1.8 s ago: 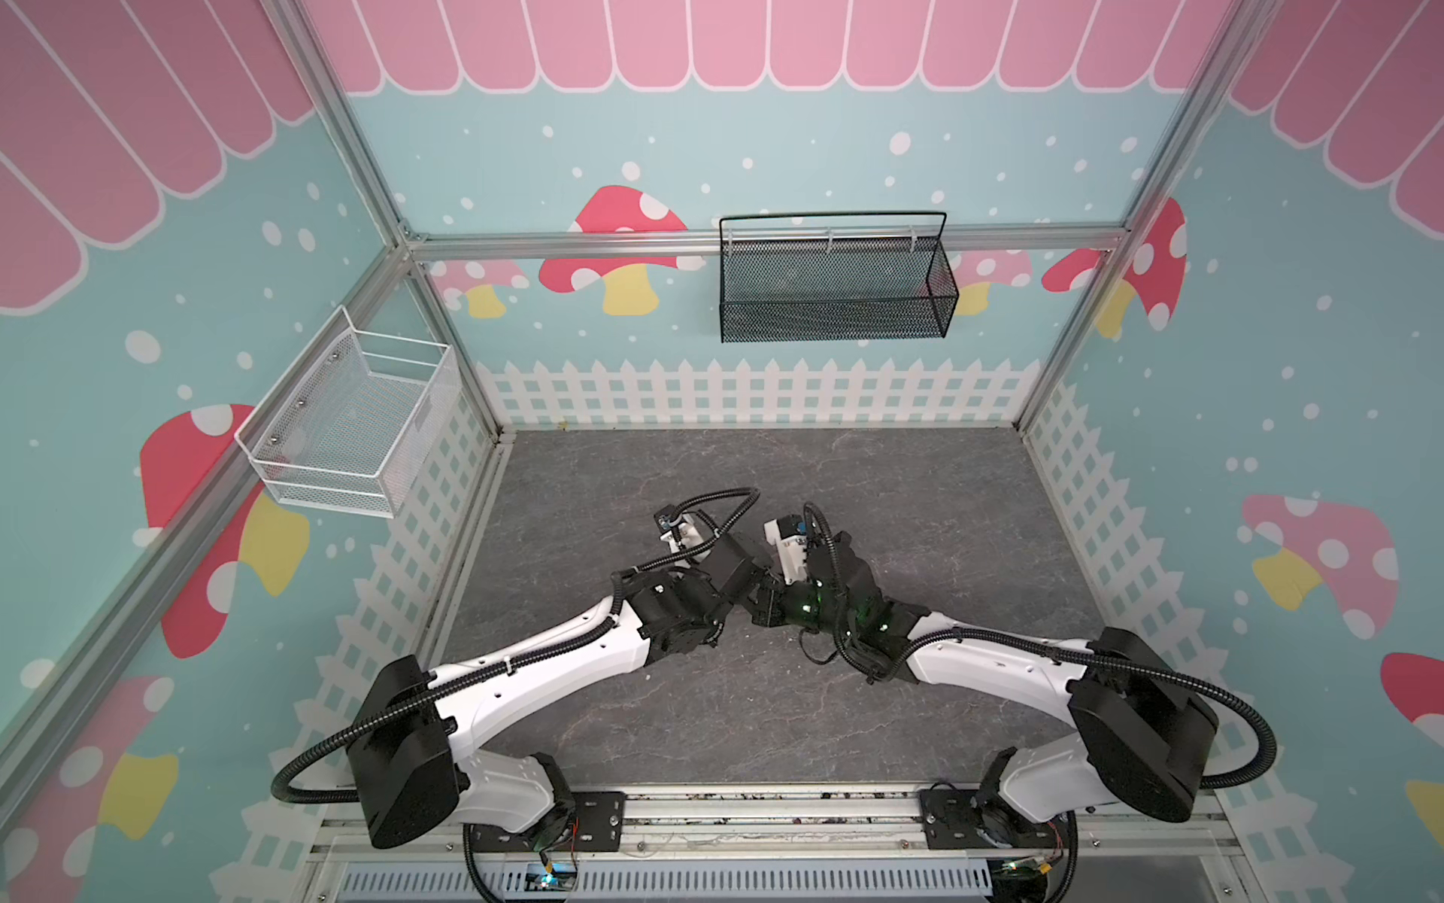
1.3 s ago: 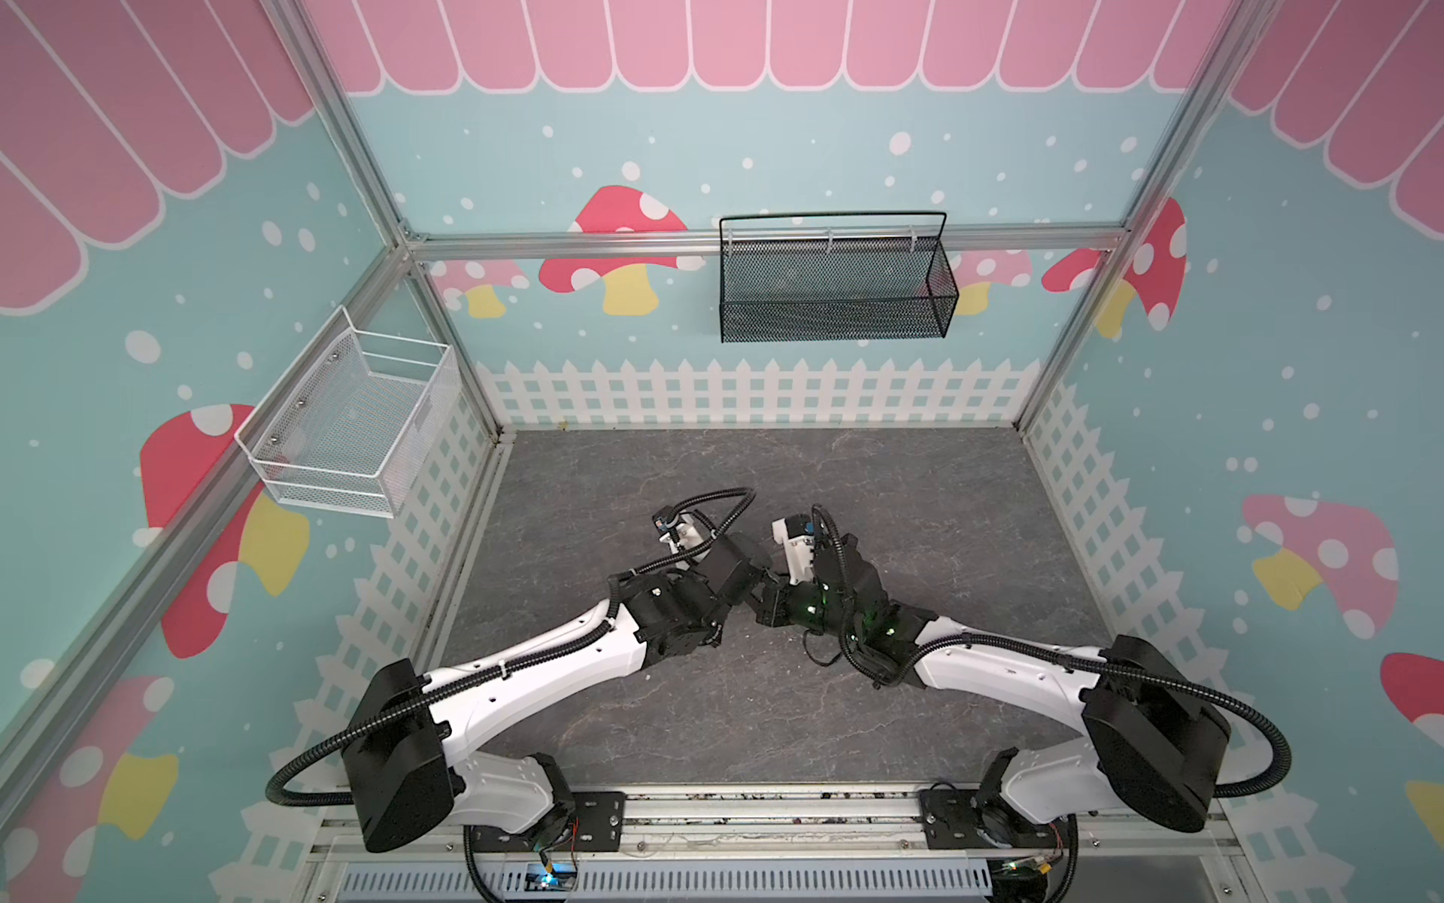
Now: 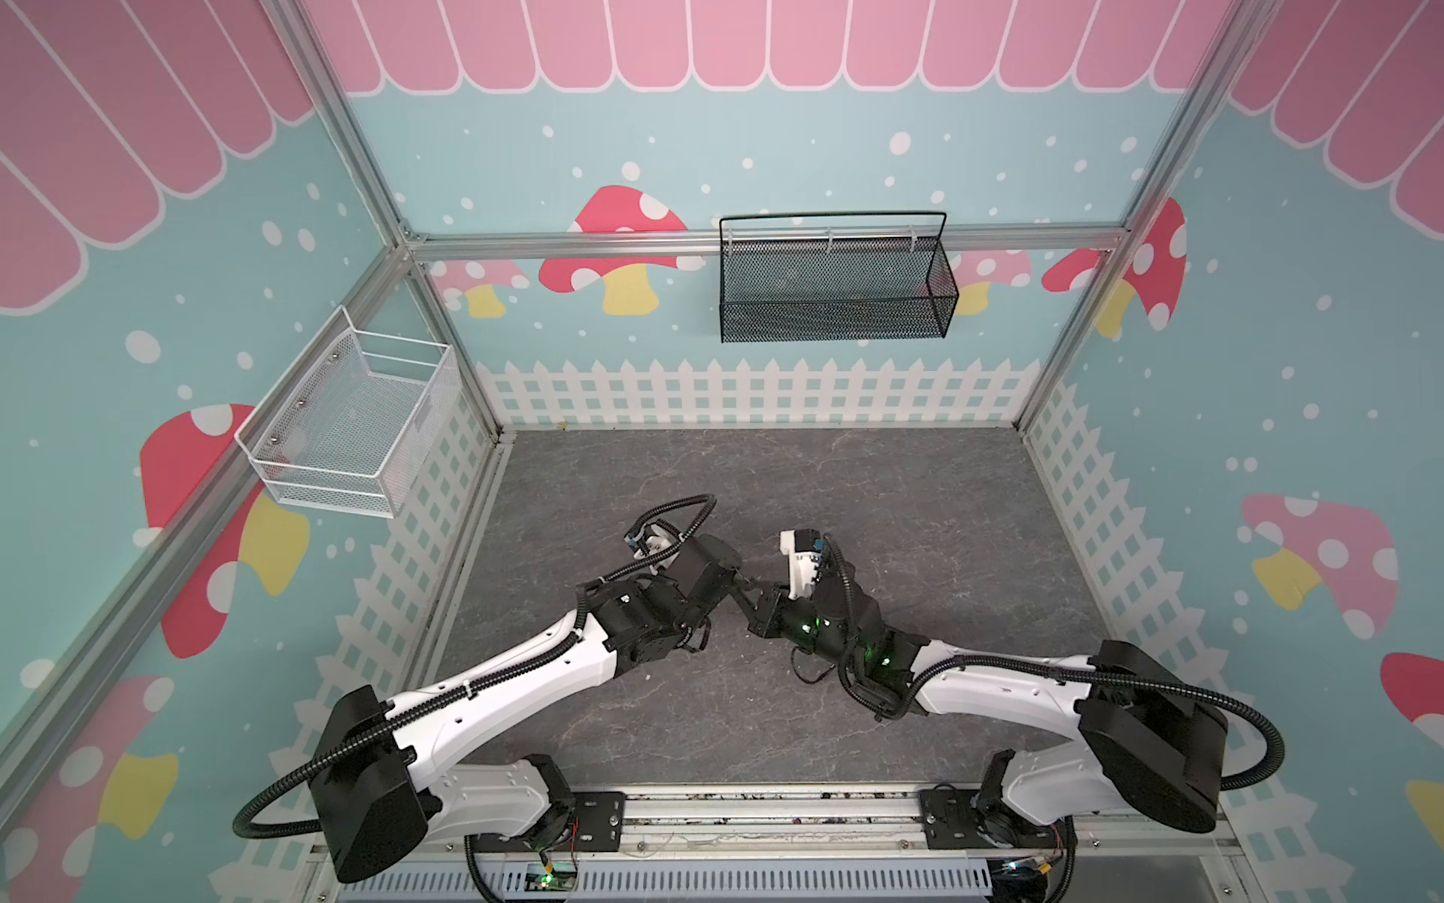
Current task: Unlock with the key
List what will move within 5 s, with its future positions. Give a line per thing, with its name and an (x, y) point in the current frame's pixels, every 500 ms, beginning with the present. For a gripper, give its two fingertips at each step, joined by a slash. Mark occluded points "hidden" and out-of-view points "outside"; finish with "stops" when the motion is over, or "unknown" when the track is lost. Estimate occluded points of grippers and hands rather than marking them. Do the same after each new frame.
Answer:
robot's left gripper: (709, 572)/(716, 565) (712, 561)/(717, 552) (714, 557)/(717, 547) (718, 558)/(719, 549) (717, 553)/(717, 544) (720, 551)/(720, 541) (721, 549)/(721, 540) (722, 546)/(722, 537) (723, 543)/(723, 534) (717, 533)/(718, 524) (721, 525)/(724, 516)
robot's right gripper: (730, 583)/(730, 583) (762, 562)/(762, 562) (747, 560)/(747, 560) (742, 553)/(742, 553) (742, 557)/(742, 557) (744, 551)/(744, 551) (743, 549)/(743, 549) (742, 550)/(742, 550) (742, 547)/(742, 547) (736, 540)/(736, 540) (741, 533)/(741, 533)

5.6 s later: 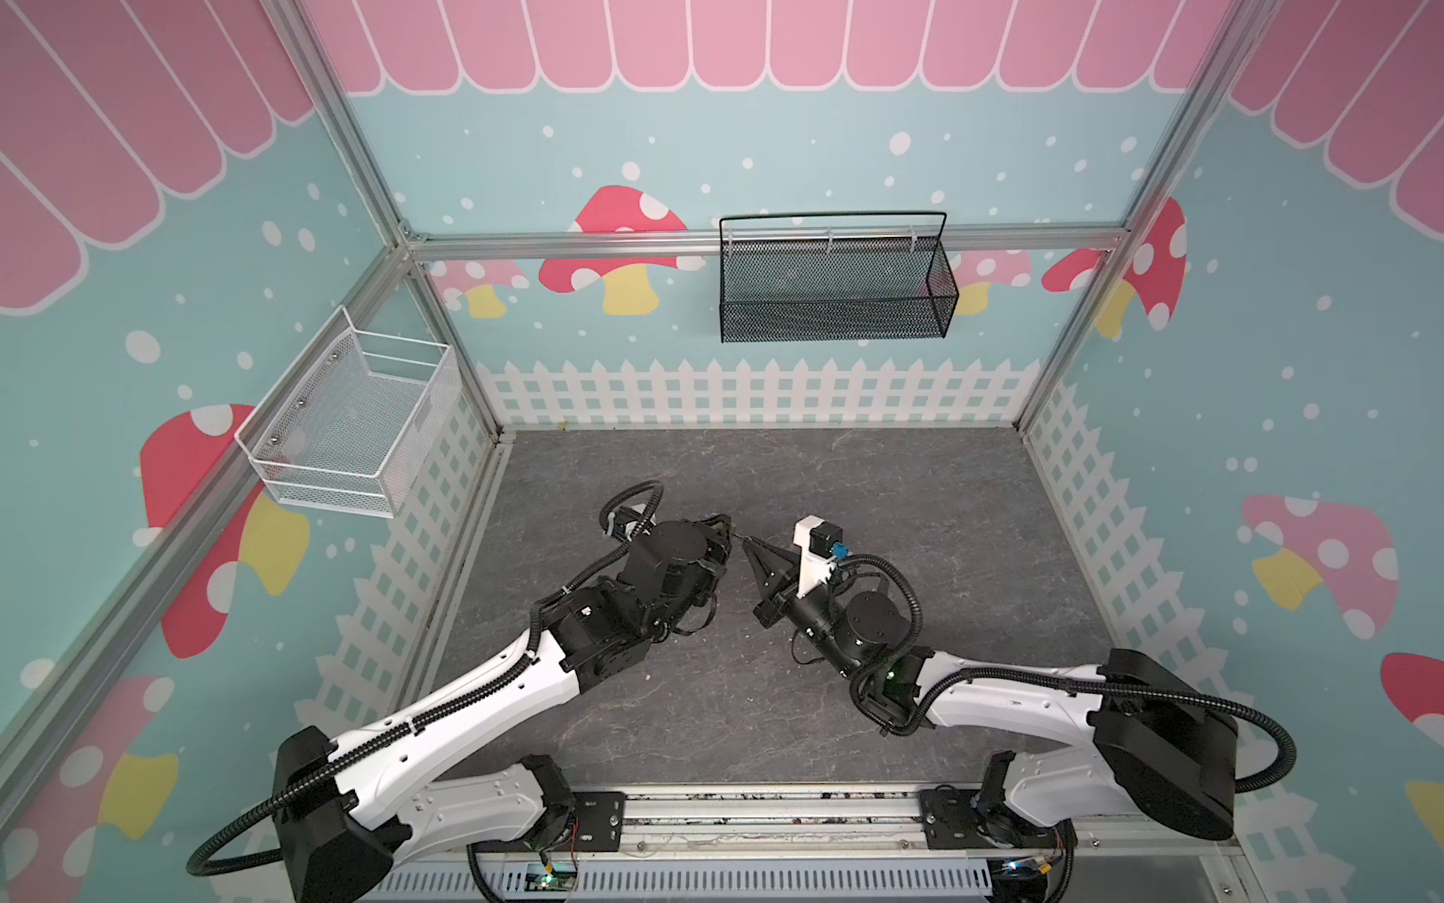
robot's right gripper: (745, 541)/(745, 541) (746, 540)/(746, 540) (745, 536)/(745, 536) (753, 536)/(753, 536) (754, 533)/(754, 533) (776, 543)/(776, 543) (752, 513)/(752, 513) (749, 513)/(749, 513) (745, 527)/(745, 527) (739, 529)/(739, 529) (735, 534)/(735, 534)

